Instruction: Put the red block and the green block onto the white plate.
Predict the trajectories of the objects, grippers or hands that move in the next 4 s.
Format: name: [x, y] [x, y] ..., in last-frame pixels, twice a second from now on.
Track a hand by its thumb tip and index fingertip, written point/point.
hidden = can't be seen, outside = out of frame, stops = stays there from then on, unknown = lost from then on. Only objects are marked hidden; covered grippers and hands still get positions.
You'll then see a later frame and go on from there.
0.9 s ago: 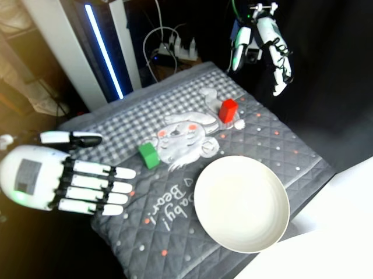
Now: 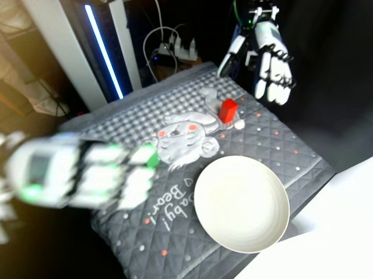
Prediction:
red block: [228, 110] [228, 110] [228, 110] [228, 110] [227, 110] [227, 108] [228, 112] [238, 137] [248, 162]
left robot hand: [111, 145]/[154, 151] [134, 135]/[181, 141] [146, 136]/[190, 143] [145, 144]/[181, 154] [143, 147]/[174, 159] [143, 148]/[171, 160] [150, 151]/[175, 162] [185, 162]/[209, 171] [220, 173]/[243, 180]
right robot hand: [219, 76]/[258, 98] [216, 88]/[251, 114] [216, 96]/[242, 124] [219, 99]/[237, 126] [220, 101]/[234, 124] [219, 102]/[230, 120] [221, 107]/[230, 123] [231, 128]/[245, 151] [241, 150]/[259, 179]

